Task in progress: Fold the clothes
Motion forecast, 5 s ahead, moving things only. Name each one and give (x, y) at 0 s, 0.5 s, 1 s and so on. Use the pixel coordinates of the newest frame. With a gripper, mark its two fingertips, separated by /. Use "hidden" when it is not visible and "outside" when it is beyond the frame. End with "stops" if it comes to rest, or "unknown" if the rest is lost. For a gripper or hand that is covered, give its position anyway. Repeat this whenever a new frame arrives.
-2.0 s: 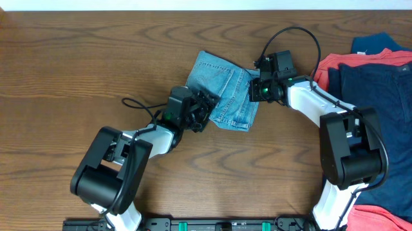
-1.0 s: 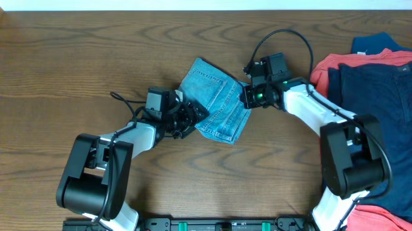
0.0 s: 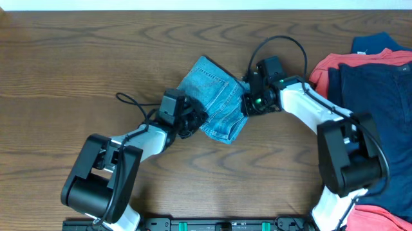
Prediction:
folded light blue jeans: (212, 100) (167, 79) (113, 75) (97, 85) (96, 87) (97, 89) (97, 89) (89, 85) (83, 84) stops
robot's left gripper: (203, 117)/(204, 116) (168, 92)/(169, 91) (99, 86)/(99, 85) (81, 107)/(83, 88) (80, 110)/(83, 88) (85, 122)/(95, 109) (120, 101)/(120, 101) (103, 100)/(104, 100) (91, 99)/(105, 92) (94, 114)/(132, 114) (91, 118)/(130, 117)
robot's right gripper: (243, 110)/(243, 110) (251, 93)/(252, 92) (251, 93)/(252, 93) (251, 91)/(251, 91) (255, 86)/(257, 86) (263, 81)/(266, 80) (265, 81)/(269, 80) (268, 81)/(272, 81) (268, 78)/(275, 77) (272, 96)/(305, 87) (281, 115)/(319, 104)

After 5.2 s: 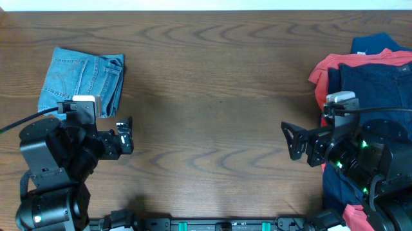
robot's left gripper: (91, 118)/(130, 117) (90, 118)/(129, 117) (90, 118)/(129, 117) (90, 118)/(129, 118) (90, 118)/(129, 118) (91, 118)/(130, 118) (82, 119)/(126, 120) (97, 130)/(135, 129) (107, 131)/(141, 129) stops
robot's right gripper: (283, 122)/(321, 112) (296, 108)/(336, 97) (298, 130)/(336, 123) (292, 132)/(328, 125) stops

